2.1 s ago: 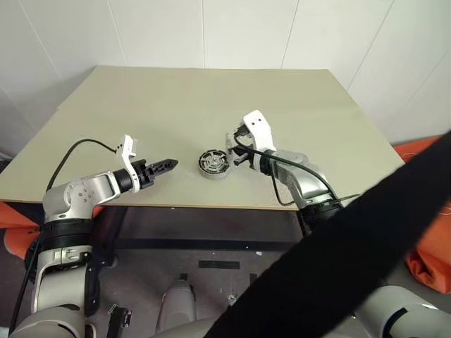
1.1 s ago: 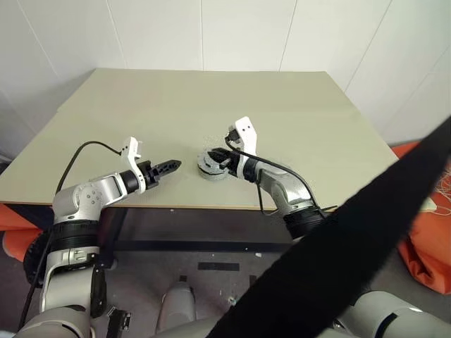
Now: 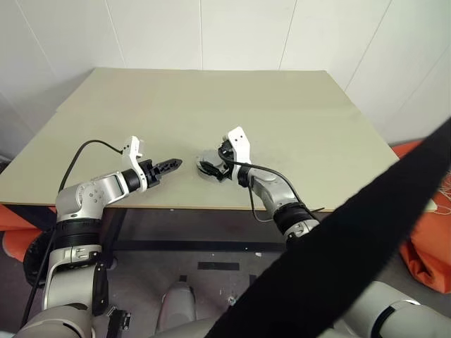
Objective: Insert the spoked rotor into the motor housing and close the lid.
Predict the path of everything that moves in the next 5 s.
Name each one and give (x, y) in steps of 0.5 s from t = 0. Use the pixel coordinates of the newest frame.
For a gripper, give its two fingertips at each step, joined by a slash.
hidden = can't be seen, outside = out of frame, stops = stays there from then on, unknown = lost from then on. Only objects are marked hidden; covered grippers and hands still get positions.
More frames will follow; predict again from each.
left gripper: (182, 161)/(181, 163) (181, 159)/(180, 162) (180, 159)/(180, 162) (188, 148)/(188, 151) (199, 139)/(198, 143) (204, 155)/(203, 158) stops
right gripper: (199, 162)/(219, 150) (202, 161)/(219, 151) (201, 165)/(214, 151) (201, 165)/(213, 151) (201, 165)/(213, 151) (201, 165)/(213, 151) (202, 165)/(214, 151) (204, 159)/(219, 144) (218, 124)/(238, 115) (228, 142)/(236, 147) (217, 159)/(230, 172)

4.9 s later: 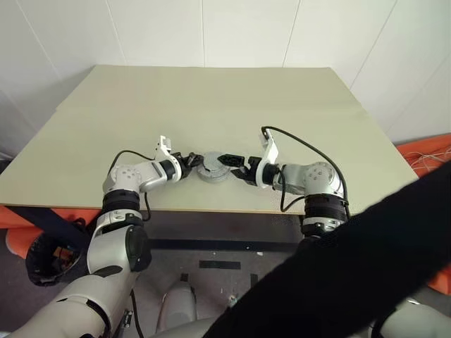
gray round lid: (214, 164) (211, 164) (207, 163) (208, 161) (209, 158) (209, 156) (226, 129) (211, 115) (211, 117) (207, 122) (207, 125)
gray round motor housing: (214, 170) (211, 170) (206, 169) (206, 167) (207, 165) (209, 163) (225, 133) (211, 121) (211, 123) (207, 127) (207, 130)
left gripper: (204, 156)/(202, 160) (200, 158)/(199, 161) (197, 156)/(196, 160) (195, 156)/(194, 160) (195, 156)/(194, 160) (195, 156)/(194, 159) (179, 123)/(178, 127) (184, 121)/(183, 125) (190, 110)/(192, 127) (195, 106)/(196, 128) (197, 114)/(196, 132)
right gripper: (218, 158)/(230, 171) (212, 161)/(226, 174) (203, 158)/(216, 173) (196, 157)/(211, 173) (200, 155)/(212, 170) (204, 154)/(214, 168) (225, 124)/(226, 139) (209, 111)/(214, 129) (209, 112)/(214, 130) (205, 118)/(211, 134) (205, 120)/(211, 137)

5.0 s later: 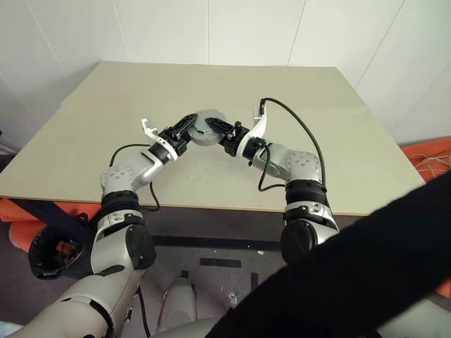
gray round lid: (207, 125) (206, 124) (205, 124) (205, 124) (205, 124) (209, 130) (192, 134) (156, 136) (146, 146) stops
gray round motor housing: (207, 130) (206, 130) (205, 130) (205, 130) (205, 130) (209, 136) (192, 139) (156, 141) (146, 150) (142, 153) (144, 153)
left gripper: (197, 114)/(196, 132) (196, 115)/(195, 131) (194, 115)/(195, 131) (194, 116)/(194, 131) (193, 116)/(194, 130) (198, 122)/(197, 136) (180, 127)/(181, 140) (142, 132)/(146, 143) (131, 141)/(136, 152) (126, 137)/(130, 156) (80, 146)/(85, 162)
right gripper: (205, 120)/(211, 137) (204, 119)/(210, 137) (203, 119)/(209, 137) (203, 120)/(209, 137) (203, 119)/(209, 137) (208, 117)/(217, 138) (219, 120)/(229, 134) (221, 119)/(230, 134) (221, 120)/(230, 134) (221, 120)/(230, 134) (222, 125)/(233, 139)

